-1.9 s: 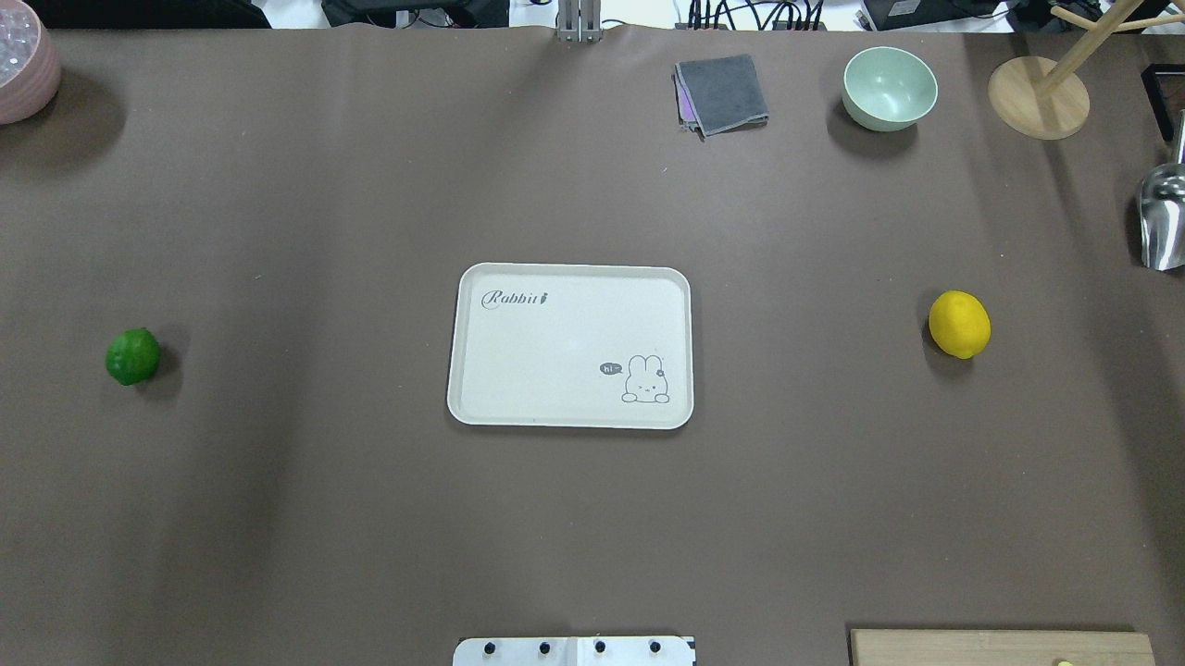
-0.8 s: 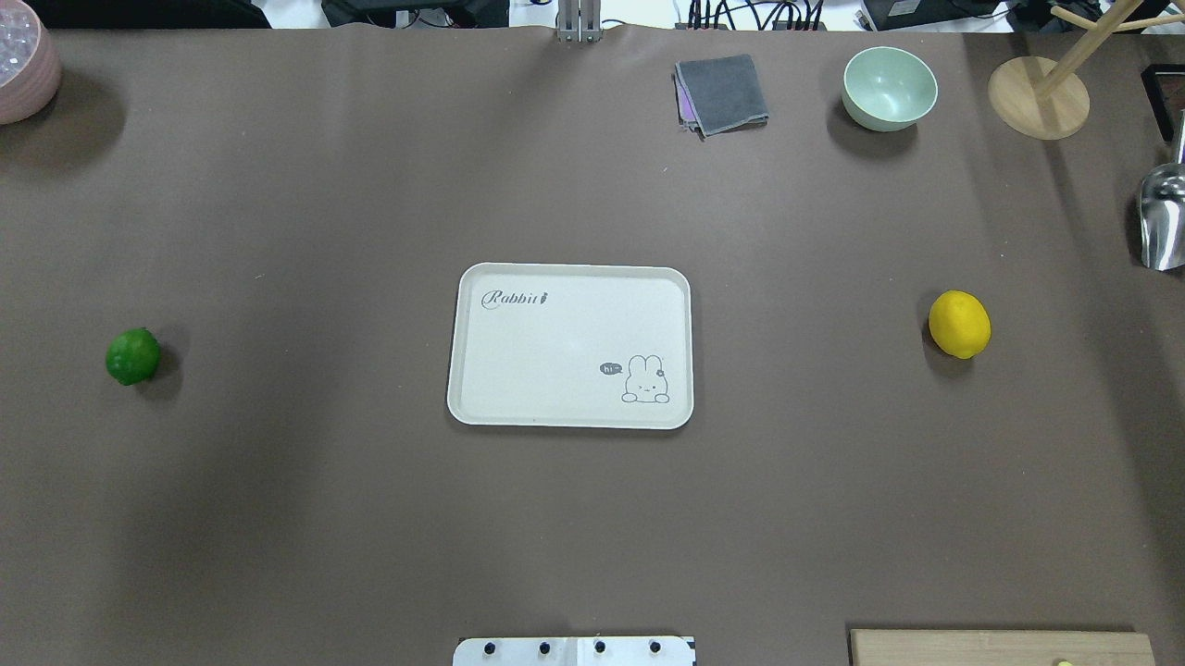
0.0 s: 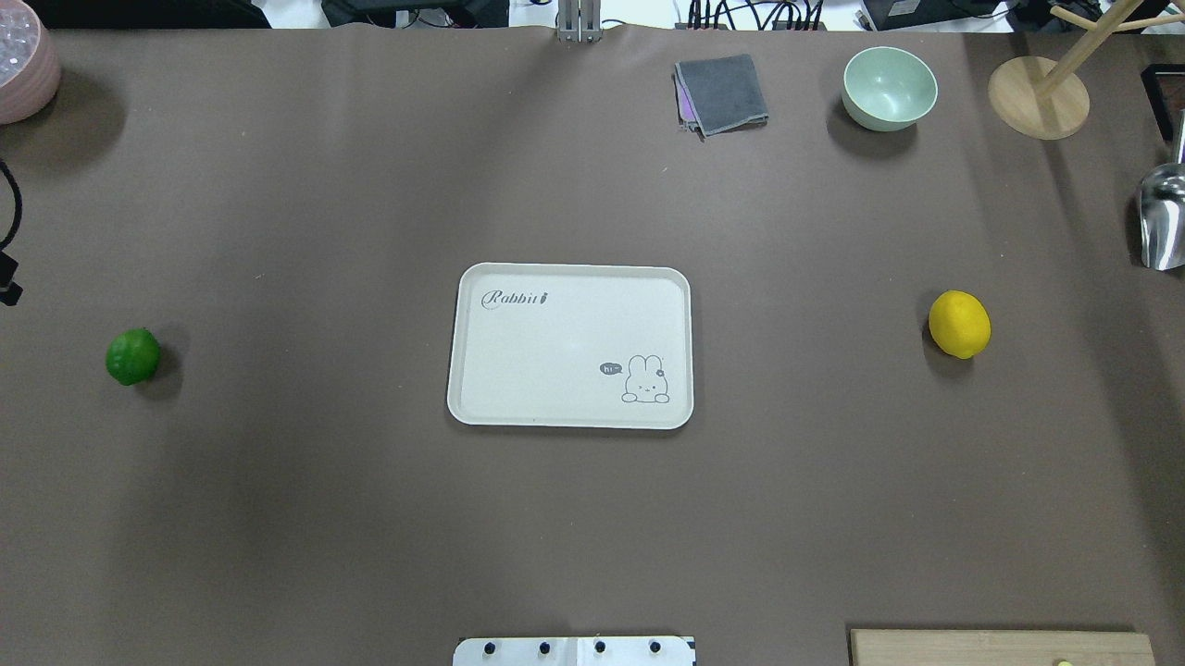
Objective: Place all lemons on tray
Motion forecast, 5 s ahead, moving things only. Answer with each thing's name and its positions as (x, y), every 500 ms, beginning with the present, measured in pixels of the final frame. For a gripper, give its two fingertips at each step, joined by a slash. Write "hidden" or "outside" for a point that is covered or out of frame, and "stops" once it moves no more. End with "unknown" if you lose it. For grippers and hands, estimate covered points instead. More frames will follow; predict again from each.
green lime: (133, 355) (133, 355) (133, 355) (133, 355) (131, 357) (128, 359) (128, 359) (146, 330) (189, 269) (284, 237) (388, 267)
yellow lemon: (959, 324) (959, 324) (959, 324) (959, 324) (959, 324) (959, 325) (963, 327) (958, 315) (934, 288) (848, 282) (766, 306)
robot's left gripper: outside/(13, 299) (14, 302)/(95, 308) (57, 313)/(133, 316) (77, 336)/(148, 337) (83, 349)/(151, 348) (107, 351)/(144, 350) (111, 351)/(146, 349) (112, 344)/(149, 342) (165, 262)/(208, 260) (258, 222)/(303, 219) (385, 267)/(430, 263)
robot's right gripper: outside outside (1100, 233)/(1173, 246) (979, 276)/(1046, 285) (950, 303)/(1017, 309) (941, 320)/(1007, 324) (934, 333)/(999, 335) (938, 335)/(983, 336) (907, 293)/(953, 296) (824, 287)/(869, 290) (730, 311)/(775, 316)

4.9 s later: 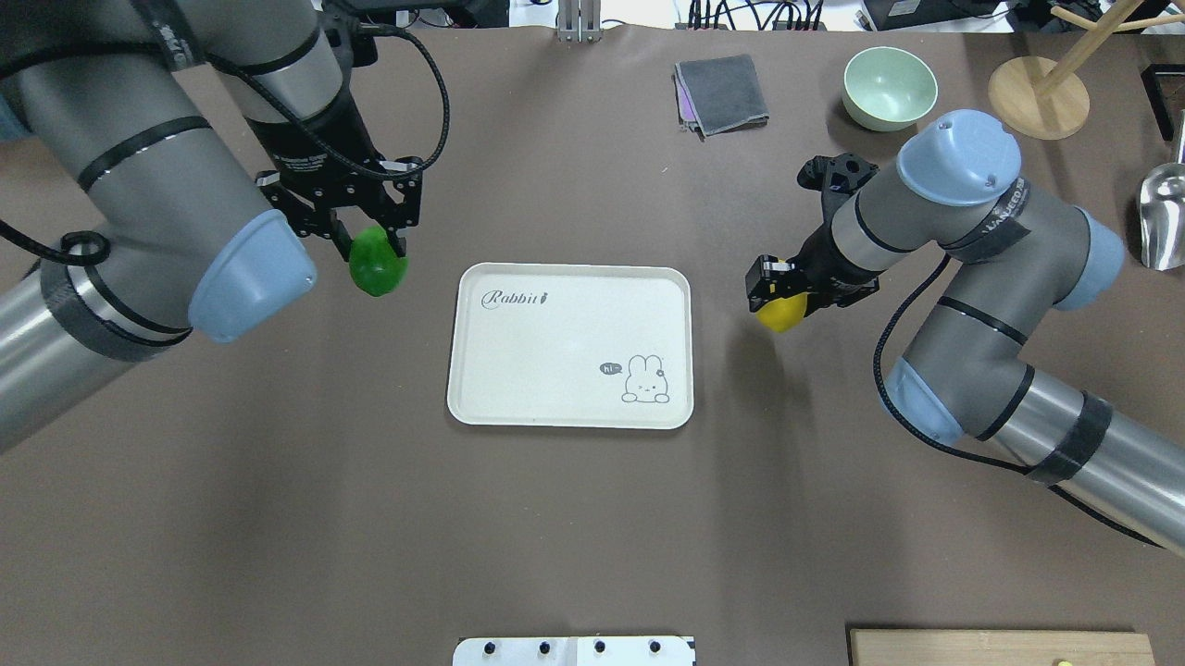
green lime: (378, 261) (428, 287) (478, 314) (499, 319) (503, 318) (494, 328) stops
yellow lemon: (781, 303) (711, 316) (641, 328) (613, 329) stops
robot's left gripper: (357, 256)/(402, 252) (449, 312)/(492, 308) (479, 330)/(520, 325) (479, 315)/(518, 311) (485, 314)/(520, 311) (478, 323)/(511, 321) (441, 292)/(507, 284) (318, 237)/(397, 235) (152, 241)/(232, 250) outside/(43, 267) outside
robot's right gripper: (753, 307)/(797, 311) (645, 321)/(690, 328) (598, 334)/(643, 343) (642, 314)/(706, 329) (768, 286)/(833, 302) (906, 259)/(972, 275) (1092, 273)/(1165, 275) outside outside outside outside

